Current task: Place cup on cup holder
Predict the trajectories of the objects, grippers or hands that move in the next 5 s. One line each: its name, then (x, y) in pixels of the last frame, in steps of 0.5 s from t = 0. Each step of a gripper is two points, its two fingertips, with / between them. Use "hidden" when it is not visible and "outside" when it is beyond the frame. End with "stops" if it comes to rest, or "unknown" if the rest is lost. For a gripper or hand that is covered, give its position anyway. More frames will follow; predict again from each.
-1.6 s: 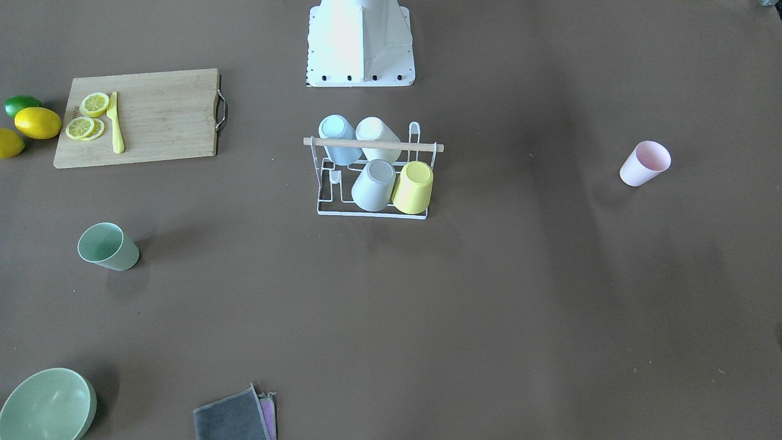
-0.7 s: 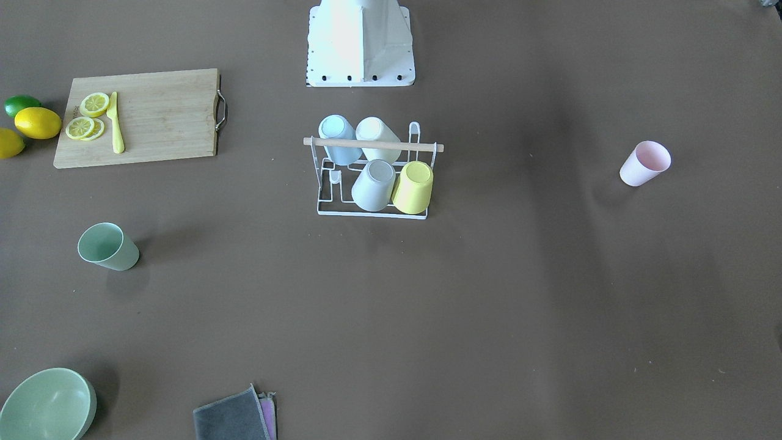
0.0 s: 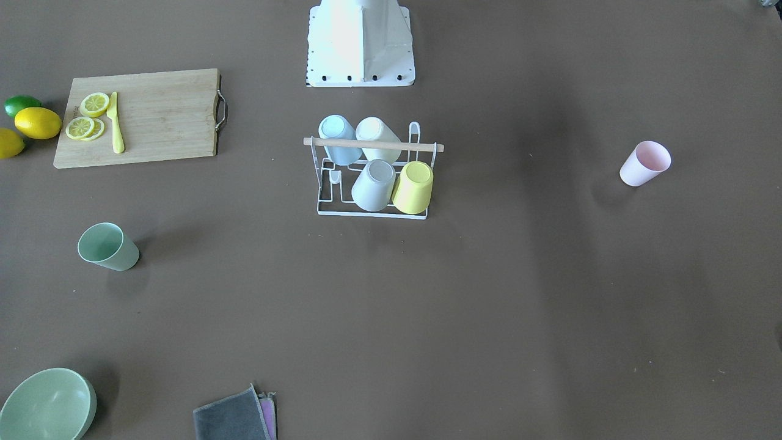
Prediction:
robot's left gripper: outside outside/(781, 144) outside/(781, 145) outside/(768, 144) outside/(743, 145) (778, 169)/(721, 151) (752, 167)/(700, 144) (699, 163)/(659, 135) (661, 158)/(631, 127) (655, 168)/(631, 134) (647, 182)/(630, 147)
robot's right gripper: outside outside outside outside outside (14, 234)/outside (81, 243)/(26, 260) (107, 253)/(52, 273) (113, 253)/(59, 275) (127, 250)/(74, 273) (136, 250)/(88, 278)

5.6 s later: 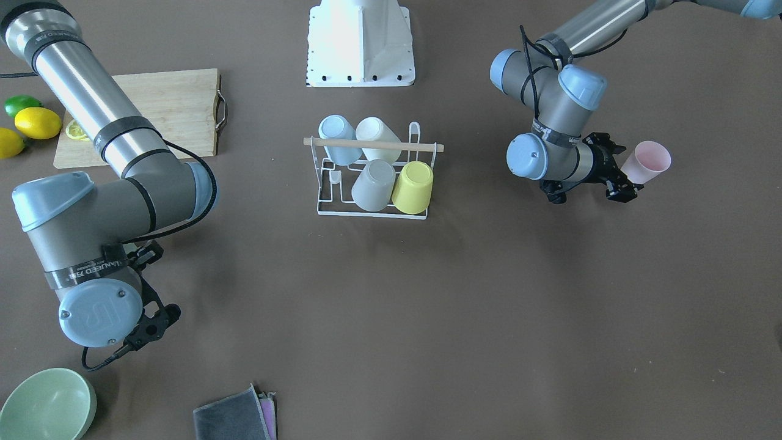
pink cup: (645, 163) (647, 163) (648, 163) (650, 164) (653, 164) (656, 165) (662, 167) (673, 172) (685, 178) (689, 184) (671, 193)
robot's left gripper: (639, 185)/(623, 150) (643, 186)/(628, 151) (651, 185)/(635, 151) (660, 184)/(645, 150) (666, 182)/(651, 149) (667, 181)/(653, 151) (672, 181)/(659, 156) (690, 186)/(675, 160) (709, 196)/(689, 169) (708, 205)/(686, 178) (695, 217)/(673, 190)
robot's right gripper: (143, 252)/(99, 282) (158, 243)/(117, 275) (159, 237)/(123, 272) (152, 234)/(119, 270) (146, 231)/(115, 268) (136, 229)/(106, 267) (133, 228)/(103, 267) (128, 227)/(99, 266) (123, 226)/(95, 265) (121, 227)/(93, 265) (114, 230)/(92, 260)

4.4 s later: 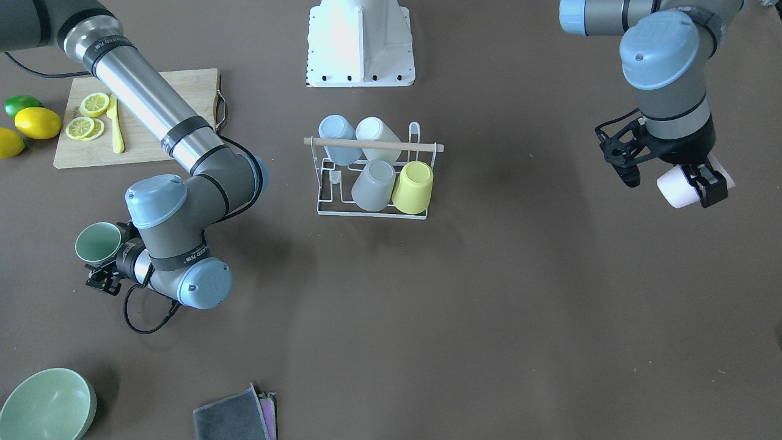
green cup: (106, 247) (103, 247) (107, 253) (126, 269) (149, 282) (188, 278) (227, 275) (262, 257) (290, 223) (318, 189) (329, 176)
pink cup: (694, 182) (675, 191) (656, 199) (636, 204) (616, 201) (593, 164) (571, 126) (539, 99) (496, 86) (453, 73) (424, 86)
robot's left gripper: (709, 203)/(687, 176) (701, 214)/(678, 187) (677, 224)/(653, 199) (664, 234)/(639, 210) (630, 231)/(604, 208) (579, 207)/(555, 185) (557, 164)/(532, 143) (548, 107)/(523, 86) (487, 63)/(471, 38) (440, 77)/(428, 52) (413, 107)/(403, 81)
robot's right gripper: (122, 226)/(93, 265) (115, 230)/(93, 260) (106, 236)/(83, 265) (118, 247)/(91, 278) (166, 272)/(139, 306) (206, 285)/(177, 319) (240, 271)/(213, 308) (283, 245)/(261, 282) (299, 202)/(279, 241) (341, 174)/(325, 210) (344, 166)/(332, 199)

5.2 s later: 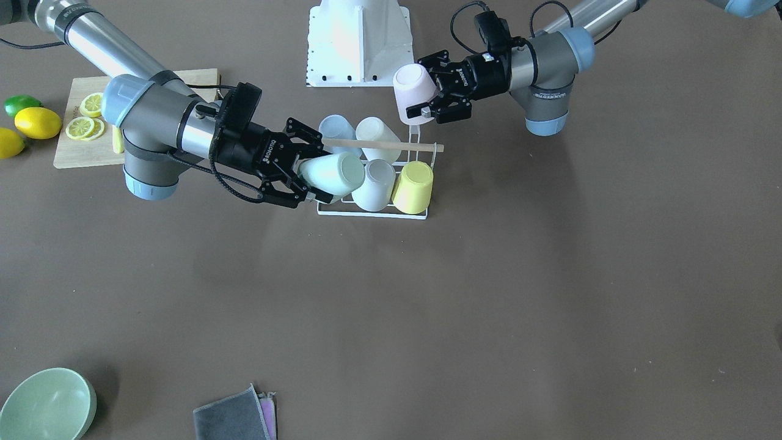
green cup: (331, 174) (338, 169) (346, 165) (343, 164) (337, 165) (332, 167) (327, 185) stops
pink cup: (415, 94) (413, 101) (410, 109) (411, 120) (412, 133) (412, 142) stops
robot's left gripper: (405, 113)/(396, 87) (403, 125)/(393, 99) (399, 128)/(389, 102) (402, 133)/(391, 106) (407, 134)/(393, 99) (409, 127)/(394, 91) (434, 127)/(417, 93) (467, 144)/(447, 111) (516, 169)/(488, 140) (565, 197)/(530, 173) (616, 212)/(574, 193)
robot's right gripper: (345, 165)/(334, 198) (355, 158)/(346, 190) (358, 157)/(351, 189) (358, 154)/(352, 185) (348, 155)/(342, 186) (342, 156)/(336, 187) (335, 153)/(327, 192) (323, 151)/(314, 195) (268, 150)/(255, 195) (191, 179)/(163, 223) (96, 200)/(53, 233)

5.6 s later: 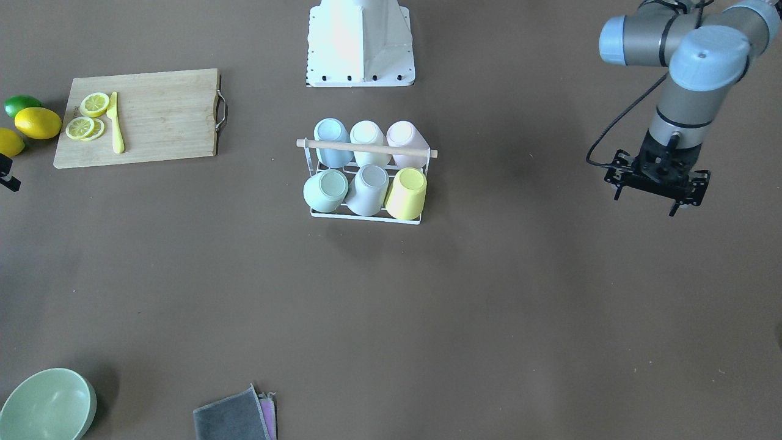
robot's left gripper: (668, 212)/(618, 198) (740, 186)/(690, 180) outside outside outside outside stops
robot's right gripper: (17, 188)/outside outside outside outside outside outside outside outside stops

